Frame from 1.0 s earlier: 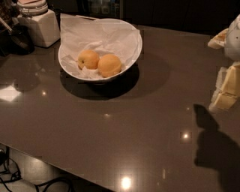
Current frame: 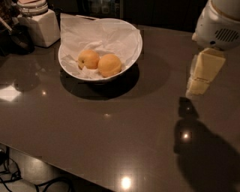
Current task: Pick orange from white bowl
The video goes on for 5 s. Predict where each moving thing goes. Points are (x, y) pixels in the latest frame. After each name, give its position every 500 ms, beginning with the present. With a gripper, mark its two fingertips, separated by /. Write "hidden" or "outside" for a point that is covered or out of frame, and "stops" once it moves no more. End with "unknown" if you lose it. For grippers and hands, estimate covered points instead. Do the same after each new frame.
robot gripper with yellow fingers: (191, 97)/(194, 39) (176, 88)/(183, 34) (154, 75)/(160, 26) (130, 63)/(137, 18) (121, 60)/(128, 16) (112, 62)/(121, 23) (109, 67)/(119, 33) (105, 71)/(117, 41) (102, 72)/(116, 47) (101, 73)/(115, 49) (101, 73)/(115, 51)

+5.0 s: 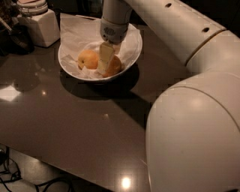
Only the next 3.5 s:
orange: (109, 66) (109, 66) (109, 66) (110, 65) (111, 63) (114, 54) (115, 52) (115, 52)
robot gripper with yellow fingers: (101, 73)/(115, 51) (101, 75)/(115, 54) (102, 76)/(115, 56) (104, 72)/(114, 57) (105, 71)/(114, 57) (109, 65)/(117, 49) (111, 65)/(118, 46) (111, 65)/(119, 46)

